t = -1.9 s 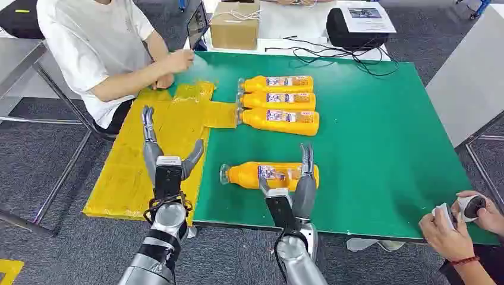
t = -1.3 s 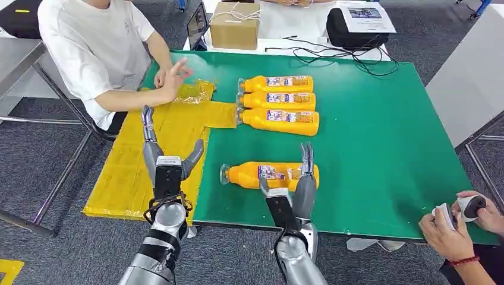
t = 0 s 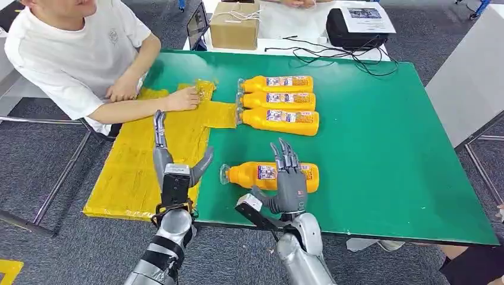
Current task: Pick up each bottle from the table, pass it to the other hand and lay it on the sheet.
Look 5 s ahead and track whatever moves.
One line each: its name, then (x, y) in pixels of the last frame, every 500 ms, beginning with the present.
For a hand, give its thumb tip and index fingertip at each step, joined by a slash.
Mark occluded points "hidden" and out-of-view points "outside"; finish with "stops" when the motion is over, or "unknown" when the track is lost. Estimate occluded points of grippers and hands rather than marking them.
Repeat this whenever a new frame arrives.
orange detergent bottle: (272, 176) (272, 176) (272, 174) (272, 174) (272, 173) (273, 171) (275, 168) (274, 169) (270, 168) (265, 164) (260, 159)
left robot hand: (211, 148)/(161, 111) (204, 147)/(150, 112) (197, 151)/(145, 120) (195, 152)/(145, 122) (195, 154)/(146, 127) (196, 157)/(148, 133) (197, 159)/(150, 135) (202, 159)/(156, 134) (207, 161)/(163, 134) (211, 163)/(172, 136) (216, 165)/(180, 139)
right robot hand: (254, 188)/(272, 143) (254, 184)/(273, 139) (256, 188)/(271, 149) (257, 189)/(270, 152) (260, 188)/(276, 152) (275, 186)/(292, 148) (286, 183)/(303, 145) (280, 184)/(296, 149) (271, 185)/(285, 154) (269, 182)/(283, 154) (266, 178)/(280, 154)
human hand on the left: (194, 90)/(201, 94) (194, 90)/(202, 94) (141, 69)/(148, 76) (133, 51)/(137, 57) (139, 39)/(145, 41) (147, 54)/(152, 56) (147, 68)/(151, 74) (145, 73)/(148, 78) (144, 75)/(147, 80) stops
human hand on the right: (109, 92)/(113, 99) (109, 98)/(112, 103) (109, 70)/(112, 78) (111, 47)/(112, 58) (128, 33)/(131, 43) outside outside outside outside outside outside

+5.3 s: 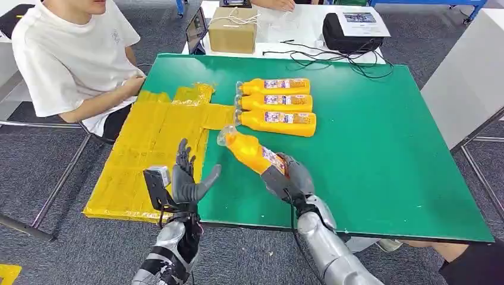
orange detergent bottle: (257, 157) (275, 148) (232, 157) (195, 169) (183, 175) (171, 182) (166, 184) (174, 172) (189, 151) (174, 156) (169, 160)
left robot hand: (218, 166)/(185, 140) (232, 209)/(210, 159) (234, 223)/(213, 169) (226, 216)/(206, 169) (217, 207)/(199, 164) (208, 197)/(192, 159) (204, 192)/(188, 160) (199, 182)/(184, 154) (191, 165)/(178, 137) (172, 170)/(174, 142) (167, 173)/(173, 145)
right robot hand: (265, 176)/(279, 154) (271, 175)/(294, 148) (237, 183)/(255, 148) (211, 197)/(221, 153) (204, 206)/(209, 160) (197, 216)/(198, 166) (194, 219)/(192, 168) (192, 223)/(191, 166) (190, 231)/(191, 164) (200, 229)/(195, 166) (205, 226)/(198, 165)
human hand on the left: (140, 78)/(146, 80) (144, 71)/(149, 73) (147, 58)/(153, 60) (148, 54)/(154, 55) (146, 61)/(151, 64) (144, 69)/(148, 73) (143, 72)/(147, 77) (142, 74)/(146, 79) (141, 78)/(144, 83) (138, 82)/(142, 87) (129, 79)/(136, 84)

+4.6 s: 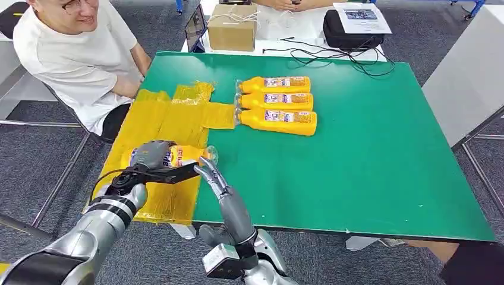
orange detergent bottle: (171, 157) (169, 161) (170, 166) (171, 171) (170, 172) (168, 172) (161, 145) (162, 122) (164, 103) stops
orange detergent bottle: (280, 120) (280, 120) (280, 120) (282, 123) (285, 151) (285, 183) (285, 184) (284, 180) (283, 175) (282, 168) (270, 162)
left robot hand: (168, 171)/(173, 142) (167, 173)/(173, 146) (179, 179)/(185, 144) (191, 176)/(191, 131) (178, 137)/(169, 111) (158, 138)/(144, 113) (118, 159)/(97, 129) (119, 157)/(99, 130) (118, 156)/(99, 133) (116, 158)/(98, 137) (129, 161)/(114, 140)
right robot hand: (202, 228)/(195, 167) (205, 226)/(198, 165) (202, 226)/(194, 166) (195, 228)/(190, 169) (188, 244)/(196, 170) (198, 235)/(212, 172) (286, 210)/(294, 165) (286, 201)/(295, 160) (287, 192)/(296, 156) (286, 182)/(293, 156) (277, 182)/(285, 156)
human hand on the left: (137, 83)/(142, 87) (127, 78)/(134, 83) (187, 92)/(198, 92) (260, 115)/(280, 113) (270, 146)/(292, 147) (252, 142)/(266, 150) (145, 133)/(156, 142) (134, 118)/(146, 126) (123, 102)/(134, 109) (118, 93)/(124, 94) outside
human hand on the right: outside (123, 74)/(128, 85) (121, 88)/(126, 98) (122, 102)/(127, 110) outside (126, 95)/(129, 104) (118, 100)/(123, 108) (116, 99)/(121, 106) (119, 76)/(121, 83) (132, 21)/(129, 22) (139, 29)/(136, 22)

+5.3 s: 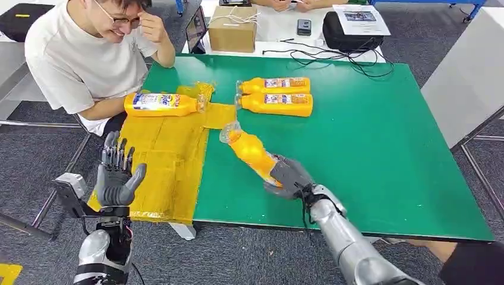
orange detergent bottle: (255, 156) (264, 142) (244, 150) (178, 179) (174, 178) (172, 171) (169, 164) (172, 152) (172, 147) (166, 160) (168, 163)
left robot hand: (143, 165)/(132, 147) (155, 172)/(146, 156) (189, 193)/(175, 163) (200, 211)/(198, 155) (198, 208)/(197, 152) (197, 195)/(192, 151) (196, 183)/(187, 150) (187, 171)/(167, 141) (172, 164)/(157, 135) (163, 171)/(170, 142) (169, 179)/(177, 142)
right robot hand: (265, 184)/(274, 156) (258, 173)/(279, 147) (245, 178)/(262, 147) (199, 207)/(199, 167) (194, 208)/(193, 164) (184, 210)/(191, 160) (173, 211)/(188, 156) (196, 208)/(199, 146) (206, 207)/(202, 143) (207, 208)/(199, 144) (205, 210)/(196, 145)
human hand on the left: outside outside (128, 98)/(136, 98) (126, 98)/(134, 98) (126, 97)/(134, 98) (126, 97)/(134, 98) (126, 96)/(134, 97) (131, 85)/(139, 86) (132, 76)/(140, 80) (137, 56)/(142, 63) (213, 76)/(225, 75)
human hand on the right: (142, 20)/(139, 13) (126, 28)/(123, 24) (94, 93)/(96, 100) (93, 92)/(95, 99) (97, 90)/(99, 99) (98, 90)/(101, 99) (98, 89)/(102, 98) (91, 87)/(94, 95) (94, 94)/(99, 101) (96, 95)/(102, 103) (106, 99)/(112, 107)

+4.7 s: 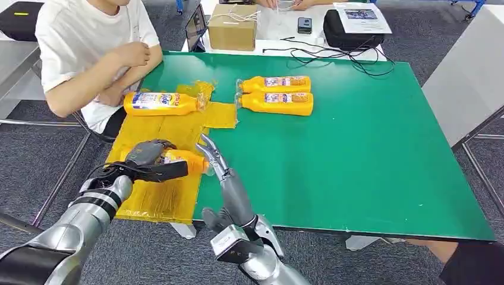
orange detergent bottle: (166, 161) (169, 164) (171, 164) (170, 165) (169, 156) (165, 143) (160, 130) (157, 121) stops
orange detergent bottle: (278, 102) (278, 102) (289, 161) (288, 183) (289, 187) (289, 187) (288, 187) (288, 187) (287, 186) (286, 184) (283, 179)
left robot hand: (164, 173)/(172, 143) (173, 183)/(180, 141) (194, 176)/(194, 132) (172, 132)/(170, 105) (118, 149)/(114, 120) (104, 162)/(100, 129) (103, 169)/(98, 135) (105, 176)/(98, 140) (112, 182)/(103, 145) (116, 185)/(106, 149) (117, 183)/(108, 147)
right robot hand: (206, 209)/(197, 145) (205, 210)/(195, 145) (201, 210)/(192, 144) (197, 212)/(195, 146) (198, 225)/(207, 160) (227, 221)/(238, 164) (262, 213)/(272, 164) (288, 208)/(298, 164) (296, 205)/(309, 162) (299, 201)/(311, 160) (297, 195)/(308, 159)
human hand on the left: (145, 47)/(150, 54) (258, 95)/(276, 90) (274, 150)/(293, 151) (275, 150)/(291, 156) (178, 145)/(189, 159) (148, 110)/(157, 122) (140, 66)/(148, 75) (138, 41)/(145, 48) (142, 44)/(150, 49) stops
human hand on the right: (98, 96)/(104, 104) (112, 101)/(117, 109) (116, 104)/(121, 110) (117, 105)/(122, 110) (114, 100)/(118, 108) outside outside outside (106, 98)/(113, 105) stops

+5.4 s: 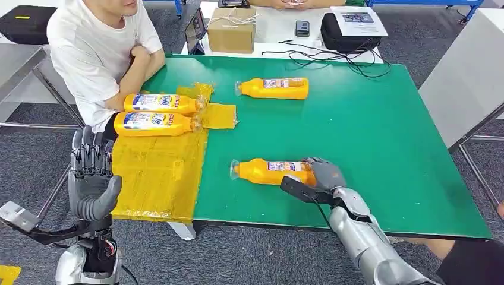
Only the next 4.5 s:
orange detergent bottle: (280, 172) (268, 173) (270, 163) (268, 149) (232, 156) (209, 166) (190, 176) (181, 179) (187, 173) (193, 166)
left robot hand: (118, 177)/(110, 142) (131, 172)/(123, 137) (149, 185)/(144, 150) (183, 210)/(182, 173) (220, 226)/(215, 184) (219, 222)/(212, 178) (208, 213)/(201, 169) (202, 205)/(192, 163) (204, 198)/(185, 161) (206, 190)/(178, 159)
right robot hand: (295, 187)/(305, 159) (289, 194)/(293, 163) (280, 192)/(292, 163) (267, 184)/(288, 156) (240, 190)/(256, 155) (224, 203)/(237, 163) (210, 217)/(220, 174) (202, 224)/(212, 180) (205, 222)/(215, 178) (207, 220)/(219, 177)

